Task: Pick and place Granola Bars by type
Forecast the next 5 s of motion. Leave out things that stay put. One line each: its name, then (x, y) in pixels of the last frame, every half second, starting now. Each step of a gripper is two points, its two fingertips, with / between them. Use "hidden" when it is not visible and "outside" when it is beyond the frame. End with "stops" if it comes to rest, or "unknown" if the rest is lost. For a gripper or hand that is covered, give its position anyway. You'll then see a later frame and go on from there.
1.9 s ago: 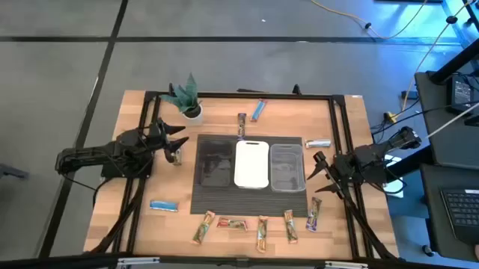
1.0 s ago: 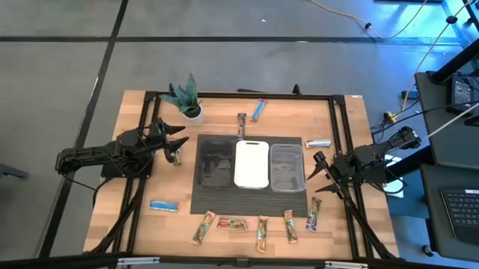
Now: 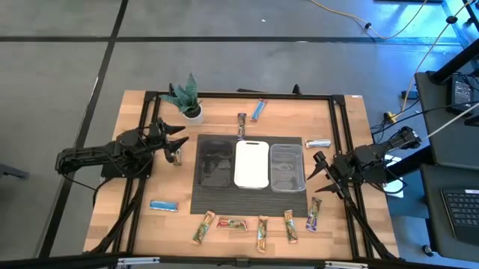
robot's left gripper: (186, 128)/(189, 138) (186, 128)/(189, 138) (186, 128)/(189, 138) (185, 126)/(189, 135) (181, 120)/(186, 127) stops
robot's right gripper: (314, 192)/(307, 180) (312, 186)/(306, 173) (305, 155)/(306, 143) (313, 133)/(317, 122) (315, 138)/(323, 131) (312, 137)/(319, 129) (317, 141)/(319, 131) (316, 148)/(316, 139) (319, 151)/(319, 141) (310, 141)/(311, 131) (311, 146)/(311, 136)

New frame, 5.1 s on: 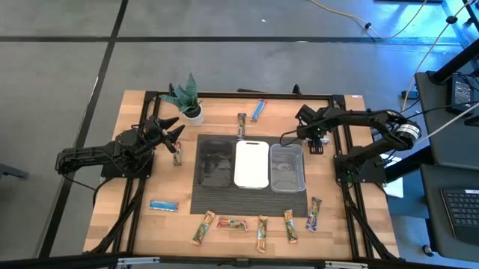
silver wrapped granola bar: (317, 140) (317, 141) (318, 132) (306, 129) (297, 146) (289, 162) (284, 170) stops
robot's left gripper: (180, 118)/(185, 126) (180, 118)/(185, 126) (180, 118)/(185, 126) (180, 118)/(185, 126) (180, 119)/(185, 126) (180, 119)/(185, 126) (181, 119)/(186, 126) (180, 119)/(186, 127) (180, 118)/(186, 127) (176, 117)/(186, 125) (164, 132)/(177, 136)
robot's right gripper: (311, 145)/(311, 137) (312, 144)/(312, 139) (312, 132)/(313, 127) (299, 128)/(302, 125) (289, 151)/(294, 148) (282, 161)/(286, 159) (278, 168)/(283, 165) (279, 163)/(285, 156) (291, 145)/(298, 137) (297, 137)/(304, 130) (297, 136)/(304, 128)

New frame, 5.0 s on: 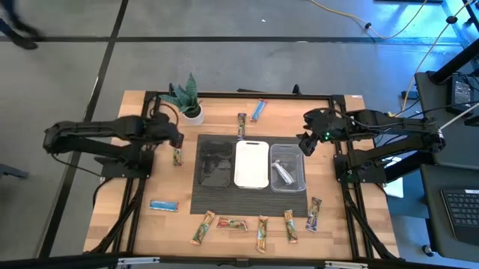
green and red granola bar: (177, 153) (177, 153) (177, 153) (177, 153) (177, 153) (178, 154) (178, 154) (187, 147) (204, 148) (216, 159) (221, 163)
robot's left gripper: (164, 132)/(177, 136) (168, 147)/(181, 149) (170, 151)/(183, 153) (170, 154)/(183, 156) (173, 155)/(185, 156) (177, 155)/(183, 156) (177, 156)/(182, 157) (187, 146)/(192, 147) (206, 145)/(210, 148) (211, 159)/(216, 162) (218, 160)/(222, 163)

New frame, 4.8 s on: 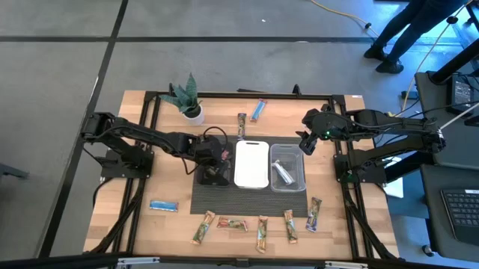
robot's left gripper: (218, 160)/(222, 163) (218, 160)/(222, 163) (217, 160)/(223, 164) (218, 153)/(223, 159) (215, 150)/(217, 159) (212, 151)/(212, 160) stops
robot's right gripper: (297, 132)/(303, 123) (295, 132)/(302, 123) (295, 132)/(301, 123) (291, 130)/(297, 121) (291, 147)/(300, 143) (300, 184)/(311, 184) (311, 206)/(323, 207) (310, 206)/(322, 206) (312, 209)/(323, 209) (311, 210)/(321, 211) (314, 213)/(319, 213)

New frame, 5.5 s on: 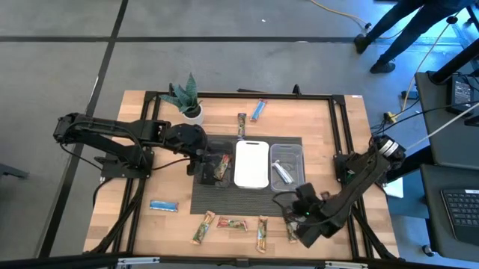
robot's left gripper: (212, 151)/(213, 160) (211, 157)/(212, 166) (210, 160)/(211, 169) (209, 161)/(210, 170) (204, 162)/(205, 171) (205, 162)/(206, 171) (196, 173)/(197, 186) (176, 182)/(178, 197) (167, 193)/(167, 208) stops
robot's right gripper: (294, 201)/(298, 199) (264, 162)/(269, 160) (243, 158)/(247, 155) (245, 166)/(248, 163) (245, 169)/(249, 164) (250, 168)/(254, 161) (260, 152)/(264, 144) stops

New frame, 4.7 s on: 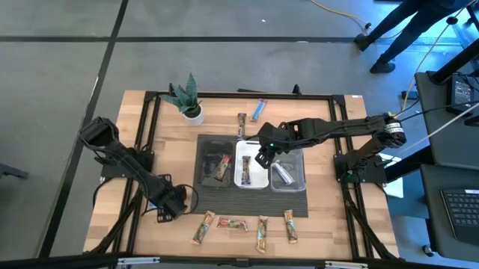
blue wrapped granola bar: (164, 205) (163, 205) (172, 196) (187, 181) (205, 160) (217, 152) (222, 160) (222, 162) (223, 164) hidden hidden
robot's left gripper: (168, 194)/(168, 208) (168, 197)/(168, 206) (169, 198)/(169, 203) (181, 194)/(182, 198) (211, 155)/(212, 159) (221, 150)/(223, 153) (223, 158)/(225, 162) (222, 161)/(224, 165) (221, 161)/(225, 166) (222, 163)/(227, 168) (229, 167)/(234, 173)
robot's right gripper: (260, 151)/(265, 144) (260, 151)/(265, 144) (260, 151)/(265, 144) (260, 151)/(265, 144) (268, 155)/(274, 148) (273, 164)/(279, 157) (277, 182)/(284, 176) (283, 203)/(291, 199) (282, 220)/(290, 215) (288, 227)/(296, 221) (287, 225)/(295, 220)

